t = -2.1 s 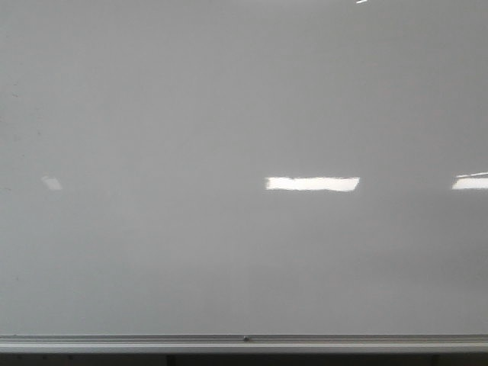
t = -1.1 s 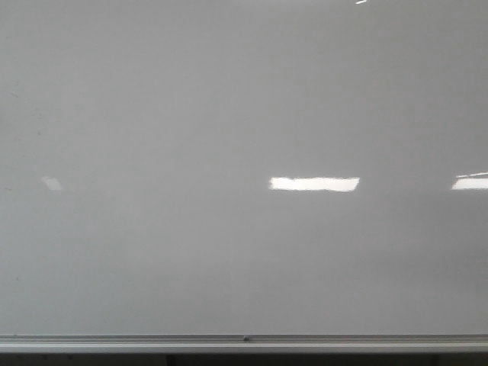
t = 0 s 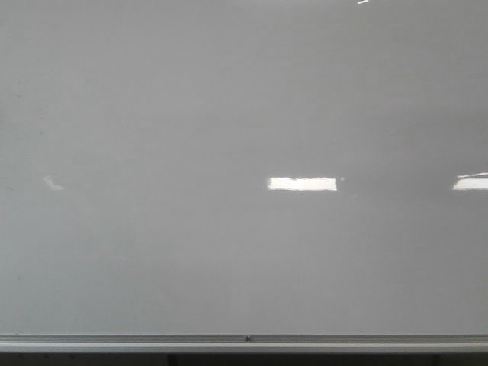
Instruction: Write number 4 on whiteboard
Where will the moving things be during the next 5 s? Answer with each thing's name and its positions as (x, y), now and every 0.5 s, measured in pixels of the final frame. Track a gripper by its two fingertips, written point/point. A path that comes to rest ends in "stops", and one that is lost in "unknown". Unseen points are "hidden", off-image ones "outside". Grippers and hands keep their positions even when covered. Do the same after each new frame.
whiteboard marker wrapped in tape: hidden hidden hidden hidden hidden hidden hidden (38, 109) (171, 112) (290, 158) (295, 159)
robot's left gripper: outside outside outside outside outside outside outside outside (146, 135)/(148, 144) (236, 187)/(235, 203) (238, 185)/(237, 201)
robot's right gripper: outside outside outside outside outside outside outside outside outside outside (424, 124)/(423, 94)

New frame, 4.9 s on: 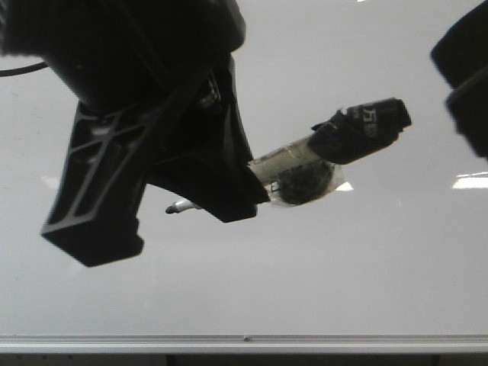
whiteboard marker wrapped in tape: (294, 159) (299, 157) (300, 158) (380, 121) (470, 69) (438, 50) (414, 50) (413, 73) (436, 59) (457, 25) (440, 45)
robot's left gripper: (238, 185)/(237, 201) (244, 179)/(244, 195) (244, 178)/(243, 195) (254, 136)/(260, 222) (257, 167)/(258, 180) (258, 174)/(258, 174) stops
robot's right gripper: (473, 113)/(463, 83) (340, 160)/(349, 130) (341, 151)/(345, 138) (393, 136)/(399, 128) outside (462, 3)/(477, 4) (431, 36)/(446, 37) (413, 68)/(427, 69) outside (472, 11)/(486, 13) (455, 36)/(469, 37)

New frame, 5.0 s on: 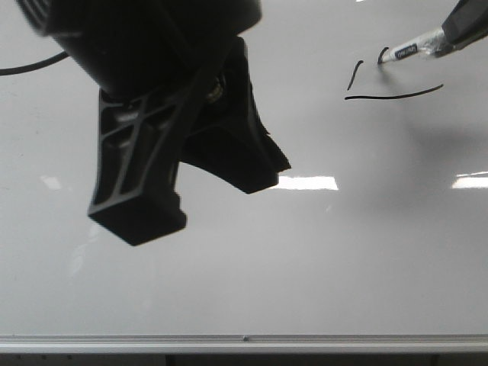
whiteboard marker wrapped in tape: (439, 41) (463, 125) (342, 99) (320, 85) (300, 71) (284, 59) hidden hidden hidden hidden hidden
robot's left gripper: (258, 174)/(258, 174) (258, 173)/(258, 174) (288, 102)/(305, 171) (279, 106)/(291, 150) (274, 119)/(278, 131) (197, 114)/(201, 122) outside outside outside outside outside
robot's right gripper: (454, 31)/(469, 33) (482, 113)/outside (396, 79)/(402, 74) (383, 70)/(386, 64) (388, 42)/(390, 38) outside outside outside outside outside outside

